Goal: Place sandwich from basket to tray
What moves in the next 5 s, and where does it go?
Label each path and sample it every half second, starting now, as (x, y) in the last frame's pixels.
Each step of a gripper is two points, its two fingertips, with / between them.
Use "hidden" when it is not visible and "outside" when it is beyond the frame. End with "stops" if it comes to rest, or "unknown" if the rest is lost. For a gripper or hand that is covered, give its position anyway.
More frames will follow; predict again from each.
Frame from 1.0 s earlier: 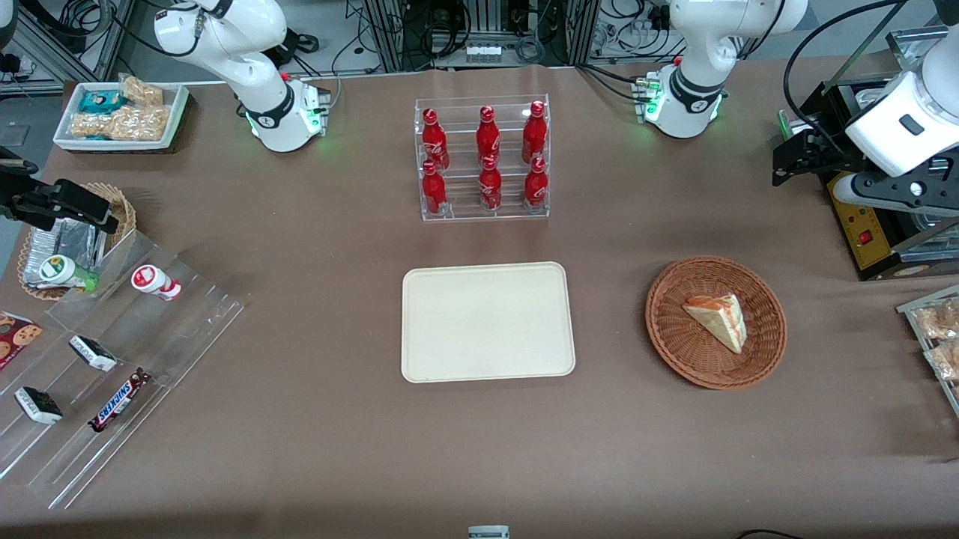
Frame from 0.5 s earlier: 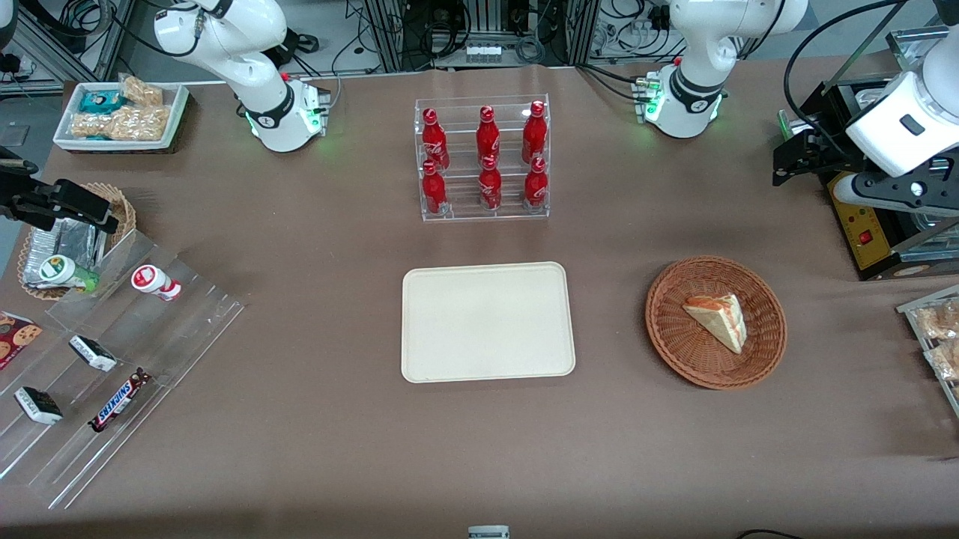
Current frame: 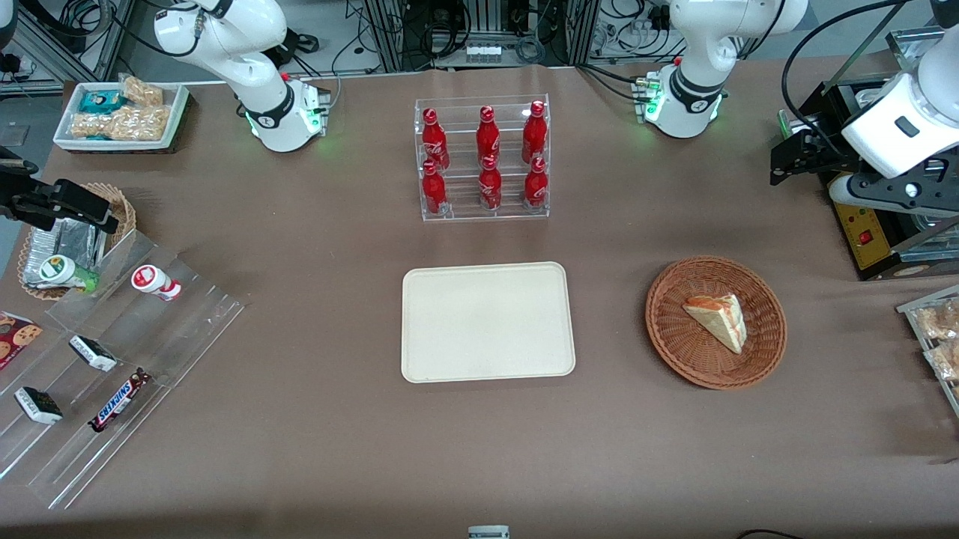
triangular sandwich: (719, 319) (719, 319) (719, 319) (719, 319) (719, 319) (719, 319) (716, 317) (675, 316) (597, 317) (522, 317) (489, 318)
gripper: (774, 180)/(838, 189) (751, 206)/(808, 213) (717, 249)/(765, 254) (707, 269)/(749, 259) (718, 295)/(745, 266) (722, 317)/(744, 287) (723, 321)/(732, 304) (686, 310)/(690, 305) (597, 307)/(603, 305) (515, 307)/(521, 306) (488, 306)/(497, 305)

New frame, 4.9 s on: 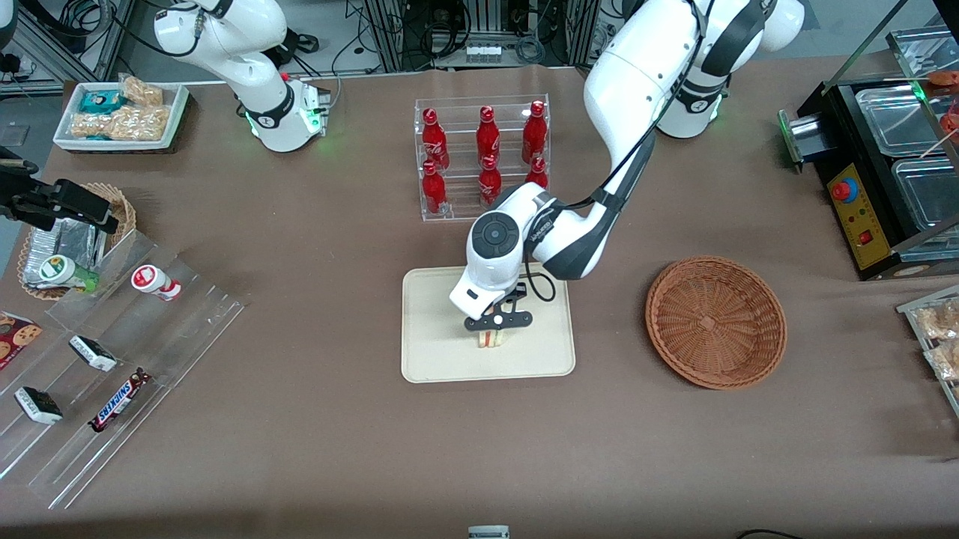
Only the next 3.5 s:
gripper: (490, 306)/(496, 305) (471, 307)/(507, 302) (523, 303)/(569, 289) (584, 307)/(630, 289) (677, 291)/(727, 277) (756, 254)/(815, 252) (806, 224)/(867, 226) (803, 221)/(864, 223)

